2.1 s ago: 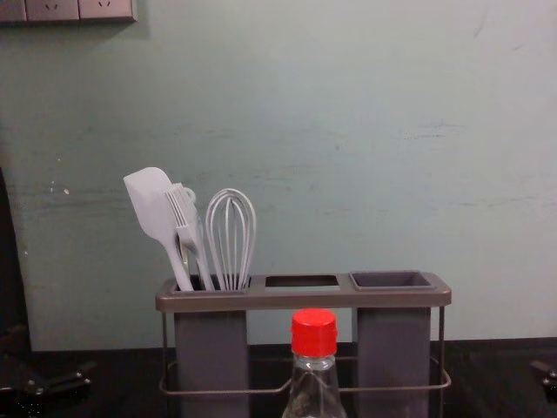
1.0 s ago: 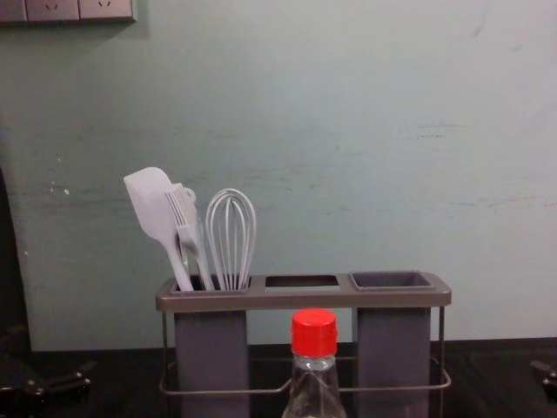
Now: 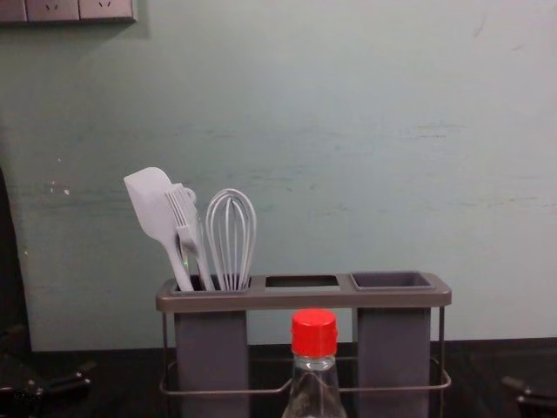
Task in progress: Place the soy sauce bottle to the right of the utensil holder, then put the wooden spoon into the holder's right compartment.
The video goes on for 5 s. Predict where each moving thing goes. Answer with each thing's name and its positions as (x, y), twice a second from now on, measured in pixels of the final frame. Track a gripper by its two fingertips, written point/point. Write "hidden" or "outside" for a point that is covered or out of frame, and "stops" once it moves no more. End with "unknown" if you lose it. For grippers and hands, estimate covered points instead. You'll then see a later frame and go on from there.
robot's right gripper: (515, 387)/outside outside/(538, 385) outside outside outside outside outside outside outside outside outside

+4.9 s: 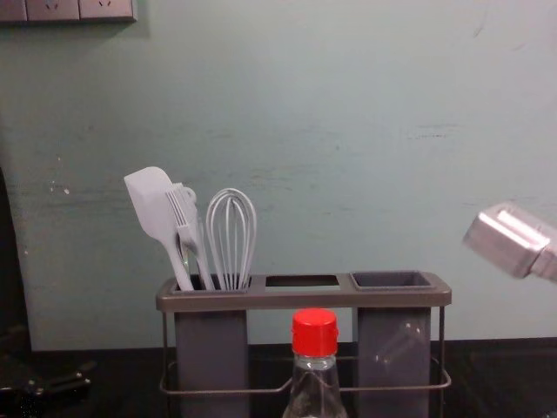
wooden spoon: hidden (469, 379) (512, 298) (510, 283) (510, 284) (496, 277) (442, 223) (396, 160) (372, 146) (366, 187) (365, 220)
robot's right gripper: outside outside/(482, 398) (454, 304)/(504, 267) (451, 277)/(504, 240) (452, 278)/(505, 242) (429, 249)/(483, 217) (369, 158)/(423, 140) (333, 93)/(384, 81) (310, 87)/(359, 73) (300, 118)/(348, 101) (304, 175)/(352, 157)

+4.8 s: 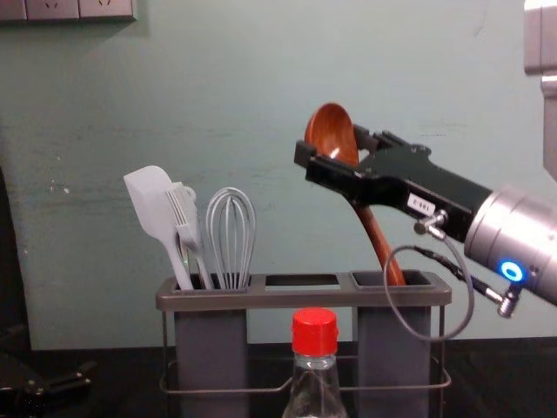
wooden spoon: (362, 211) (370, 235) (377, 259) (379, 279) (373, 291) stops
robot's right gripper: (300, 153)/(349, 135) (311, 198)/(359, 179) (318, 217)/(366, 198) (320, 219)/(370, 198) (320, 215)/(377, 193) (336, 157)/(397, 136) (378, 159)/(442, 151) (396, 252)/(461, 238) (403, 345)/(469, 322) (403, 339)/(469, 317) (395, 342)/(458, 323)

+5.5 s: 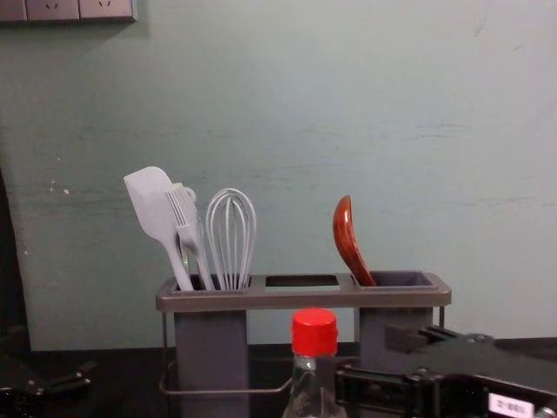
soy sauce bottle with red cap: (314, 374) (314, 374) (314, 374) (329, 373) (353, 370) (377, 367) (455, 366) (502, 361) (505, 354) (501, 349) (487, 352)
robot's right gripper: (323, 372)/(388, 338) (281, 360)/(349, 321) (249, 354)/(320, 316) (252, 347)/(311, 318) (272, 334)/(299, 321) (289, 323)/(317, 310) (410, 321)/(437, 310) (484, 315)/(510, 306) (481, 286)/(506, 279) (468, 277)/(492, 272) (456, 278)/(484, 274)

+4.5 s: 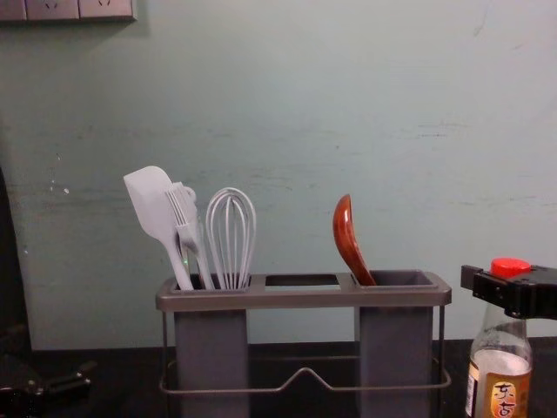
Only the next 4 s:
soy sauce bottle with red cap: (501, 349) (487, 352) stops
robot's right gripper: (468, 277)/(492, 272) (456, 278)/(484, 274) (447, 255)/(503, 250) (452, 231)/(516, 224) (471, 221)/(538, 213) (544, 208)/outside (552, 296)/outside outside outside

